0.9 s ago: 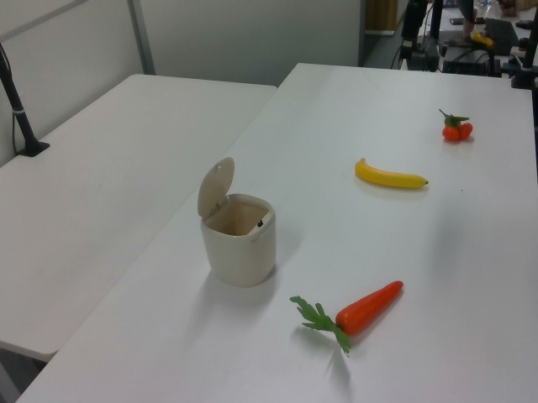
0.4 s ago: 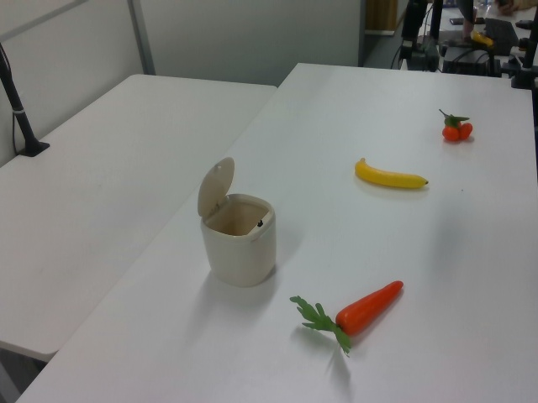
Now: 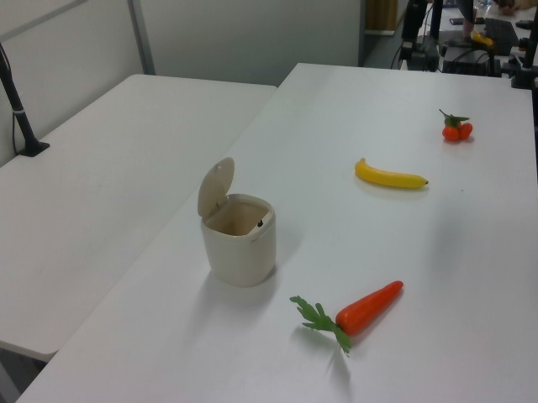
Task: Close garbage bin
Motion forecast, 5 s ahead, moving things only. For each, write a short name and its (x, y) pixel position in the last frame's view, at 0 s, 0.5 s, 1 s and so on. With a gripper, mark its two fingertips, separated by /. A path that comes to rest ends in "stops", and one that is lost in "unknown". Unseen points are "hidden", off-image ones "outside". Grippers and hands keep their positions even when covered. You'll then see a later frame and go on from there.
beige garbage bin lid: (216, 187) (216, 187) (216, 187) (216, 187) (216, 187) (216, 187) (216, 187) (217, 187) (220, 191) (228, 201) (235, 210)
gripper: (410, 46)/(404, 59) (405, 59)/(405, 60) (393, 62)/(393, 62) (354, 69)/(353, 69) (298, 93)/(297, 93) (248, 115)/(247, 115) (216, 152)/(216, 153) (213, 156)/(212, 157) (216, 165)/(215, 166) (234, 180)/(233, 180) (248, 204)/(247, 205)

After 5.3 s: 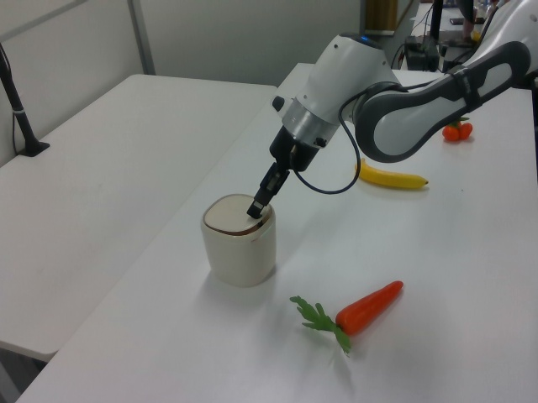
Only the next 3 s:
gripper: (251, 214)/(250, 215) (253, 220)/(252, 220) (253, 220)/(252, 220) (266, 180)/(263, 184) (348, 104)/(334, 118) (402, 63)/(385, 76) (425, 46)/(412, 58)

